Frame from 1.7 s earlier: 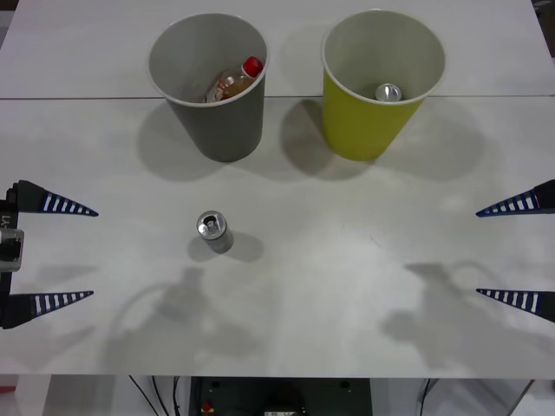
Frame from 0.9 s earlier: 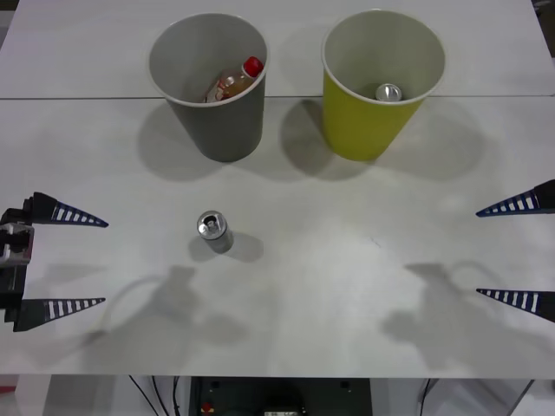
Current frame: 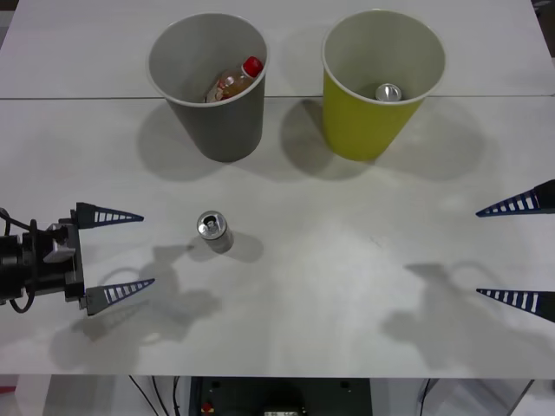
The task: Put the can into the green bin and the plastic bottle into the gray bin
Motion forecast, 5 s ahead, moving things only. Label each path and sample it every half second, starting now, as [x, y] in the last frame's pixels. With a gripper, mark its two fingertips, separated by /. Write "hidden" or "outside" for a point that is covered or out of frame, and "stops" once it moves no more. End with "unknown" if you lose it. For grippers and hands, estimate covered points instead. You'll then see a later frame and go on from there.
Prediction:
dark drink can with open silver top: [215, 232] [215, 232] [215, 232] [215, 232] [215, 232] [215, 232] [217, 231] [210, 225] [201, 214] [216, 188] [245, 154]
robot's left gripper: [150, 280]/[140, 223] [174, 274]/[158, 222] [194, 271]/[175, 221] [215, 262]/[193, 215] [236, 252]/[212, 207] [241, 243]/[220, 207] [232, 227]/[230, 223] [224, 223]/[222, 219] [217, 213]/[215, 209] [232, 187]/[230, 183] [253, 157]/[251, 153]

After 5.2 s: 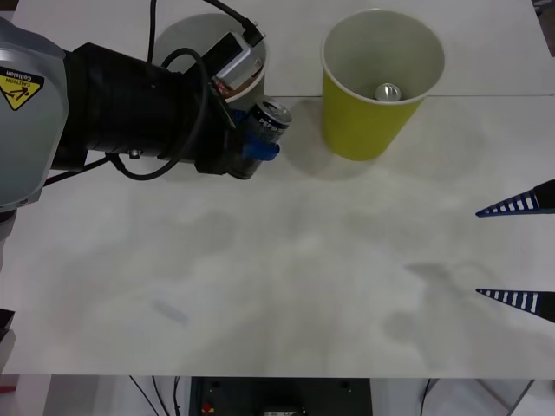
dark drink can with open silver top: [259, 139] [288, 94] [316, 54] [342, 44] [367, 34] [388, 26] hidden hidden hidden hidden hidden
robot's left gripper: [270, 140]/[267, 136] [301, 92]/[298, 89] [328, 54]/[325, 51] [364, 21]/[360, 18] [400, 26]/[396, 23] [403, 24]/[387, 14] [389, 31]/outside [298, 39]/[263, 1] [201, 89]/[181, 38] [151, 167]/[139, 101] [125, 223]/[122, 152]

